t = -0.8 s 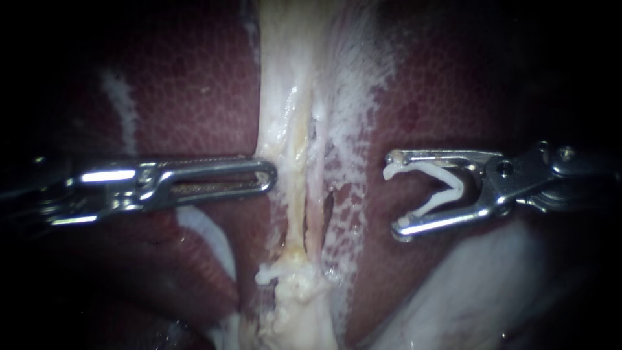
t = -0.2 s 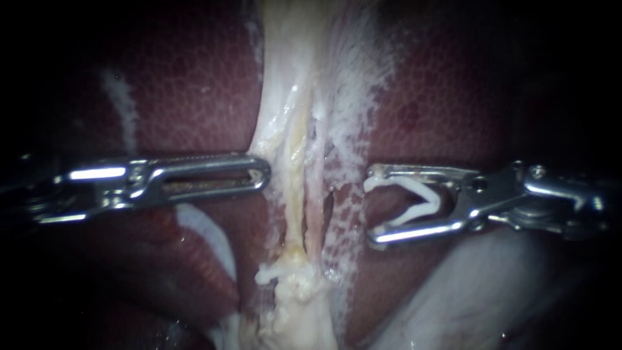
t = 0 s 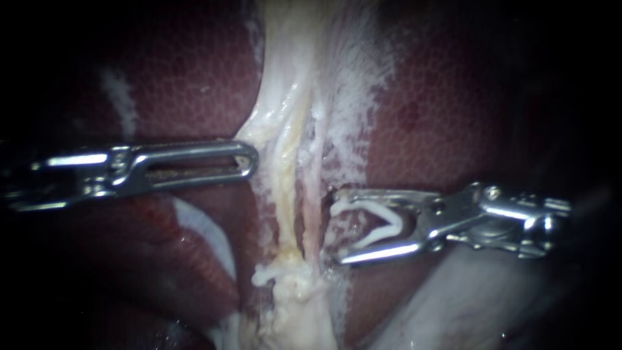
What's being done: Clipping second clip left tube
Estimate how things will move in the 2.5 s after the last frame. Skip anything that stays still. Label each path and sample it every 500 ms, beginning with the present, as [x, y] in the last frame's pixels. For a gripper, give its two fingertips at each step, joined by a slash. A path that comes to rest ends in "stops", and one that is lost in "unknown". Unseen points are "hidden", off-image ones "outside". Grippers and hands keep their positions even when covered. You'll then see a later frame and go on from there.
white surgical clip: [368, 224] [322, 245] [283, 255] [261, 258] [253, 259] [254, 262]
yellowish tissue tube: [288, 180] [276, 181] [270, 181] [265, 179] stops
left gripper: [258, 157]/[254, 164] [245, 158]/[241, 164] [242, 157]/[238, 162] [240, 152]/[236, 158] stops
right gripper: [334, 195]/[335, 260] [291, 222]/[291, 281] [257, 232]/[253, 290] [234, 236]/[232, 291] [227, 243]/[227, 293] [225, 256]/[225, 279]

